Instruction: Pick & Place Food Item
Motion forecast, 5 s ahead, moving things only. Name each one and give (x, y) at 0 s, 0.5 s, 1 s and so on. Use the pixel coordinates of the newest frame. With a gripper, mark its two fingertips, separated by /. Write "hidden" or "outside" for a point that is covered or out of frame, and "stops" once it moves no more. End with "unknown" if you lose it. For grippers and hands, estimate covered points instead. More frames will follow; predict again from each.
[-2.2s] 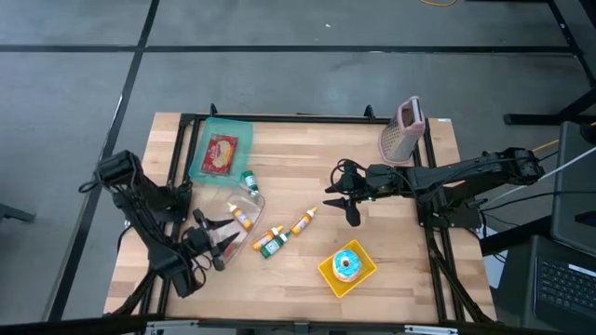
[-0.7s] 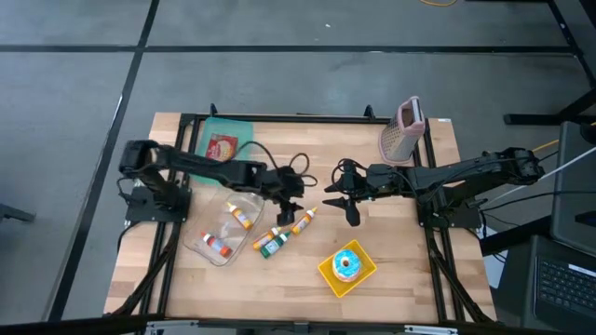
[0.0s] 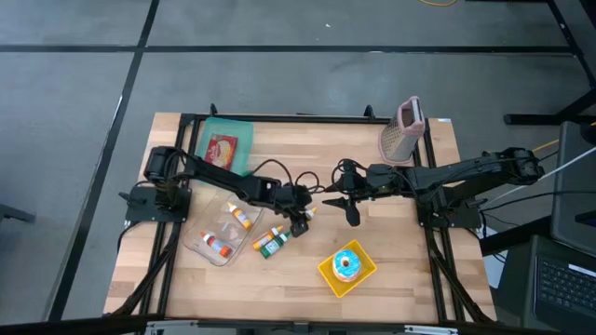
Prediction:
yellow glue bottle: (303, 221) (304, 222) (293, 212) (285, 199) (265, 206) (237, 217) (237, 228) (233, 231) (229, 233) (227, 234) (224, 234)
robot's left gripper: (306, 211)/(309, 220) (302, 218)/(306, 227) (298, 220)/(300, 224) (290, 199)/(292, 204) (261, 205)/(261, 210) (234, 218)/(234, 224) (222, 226)/(221, 231) (224, 236)/(223, 241) (225, 229)/(224, 238) (227, 227)/(226, 238) (249, 214)/(249, 227)

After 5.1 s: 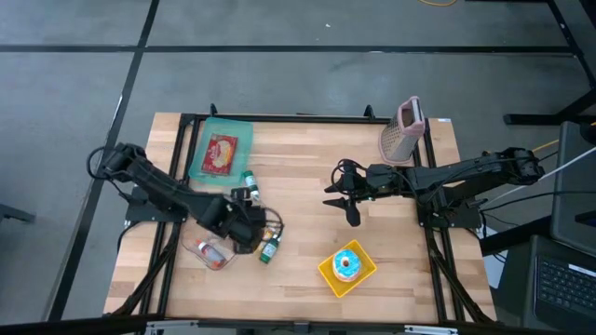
robot's left gripper: (255, 213)/(255, 226) (271, 190)/(274, 202) (283, 207)/(284, 219) (280, 228)/(284, 239) (276, 240)/(282, 250) (268, 244)/(276, 253) (270, 247)/(277, 255) (275, 251)/(279, 256) (298, 239)/(300, 245) (268, 218)/(269, 225) (244, 215)/(245, 221)

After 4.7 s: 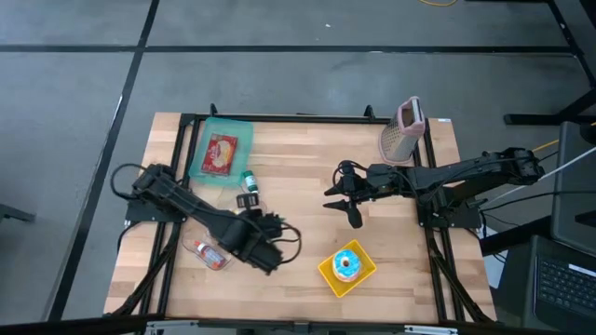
robot's left gripper: (261, 217)/(262, 224) (237, 217)/(237, 223) (228, 215)/(229, 220) (236, 211)/(237, 224) (255, 180)/(259, 193) (282, 205)/(283, 216) (278, 220)/(278, 232) (273, 227)/(276, 239) (271, 227)/(274, 238) (277, 230)/(281, 241) (274, 229)/(276, 240)

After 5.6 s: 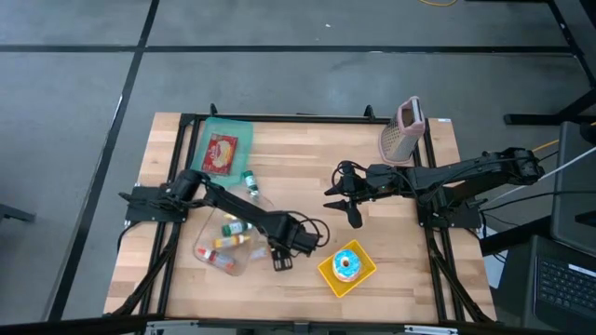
robot's left gripper: (278, 240)/(280, 251) (277, 231)/(279, 242) (266, 234)/(268, 246) (268, 248)/(271, 259) (270, 251)/(273, 262) (268, 254)/(270, 261) (282, 247)/(283, 254) (286, 221)/(287, 229) (284, 219)/(285, 227) (254, 215)/(256, 222) (233, 224)/(235, 231)

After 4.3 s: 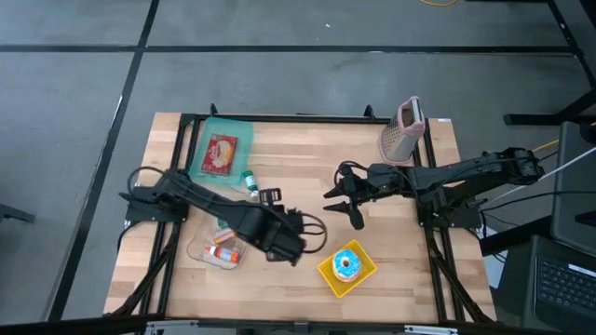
yellow glue bottle: (227, 234) hidden hidden hidden (228, 232) (228, 231) (228, 231) (228, 230) (228, 228) (218, 233) (217, 227)
orange glue bottle: (223, 254) (223, 254) (223, 257) (223, 261) (223, 261) (223, 261) (223, 261) (224, 259) (224, 257) (215, 254) (210, 247)
clear plastic container: (224, 229) (224, 229) (225, 229) (225, 229) (225, 229) (225, 229) (225, 229) (225, 228) (225, 226) (215, 236) (211, 232)
robot's left gripper: (282, 216)/(283, 224) (233, 219)/(235, 227) (232, 228)/(234, 235) (238, 222)/(241, 237) (244, 188)/(246, 202) (246, 160)/(244, 173) (259, 162)/(255, 173) (247, 167)/(244, 178) (254, 176)/(250, 186) (253, 179)/(248, 189) (257, 174)/(252, 184)
robot's right gripper: (323, 208)/(322, 198) (324, 209)/(322, 199) (324, 209)/(322, 199) (324, 210)/(323, 199) (324, 210)/(323, 199) (323, 205)/(323, 195) (320, 192)/(320, 182) (319, 183)/(321, 173) stops

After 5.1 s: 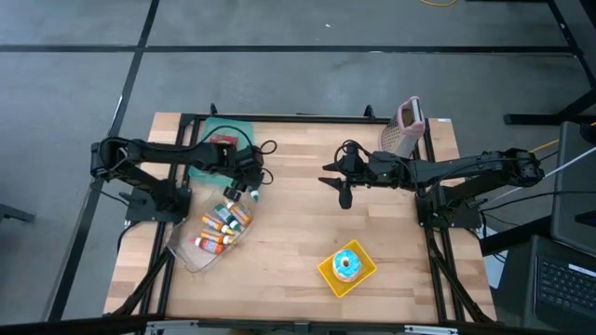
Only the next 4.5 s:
robot's left gripper: (257, 173)/(252, 183) (272, 160)/(271, 171) (265, 157)/(272, 165) (258, 178)/(266, 182) (255, 186)/(266, 188) (249, 189)/(259, 189) (246, 187)/(256, 188) (246, 189)/(256, 190) (248, 190)/(255, 191) (261, 190)/(268, 191)
robot's right gripper: (318, 178)/(321, 168) (318, 178)/(320, 168) (320, 172)/(323, 162) (321, 177)/(323, 167) (323, 197)/(322, 187) (326, 207)/(324, 197) stops

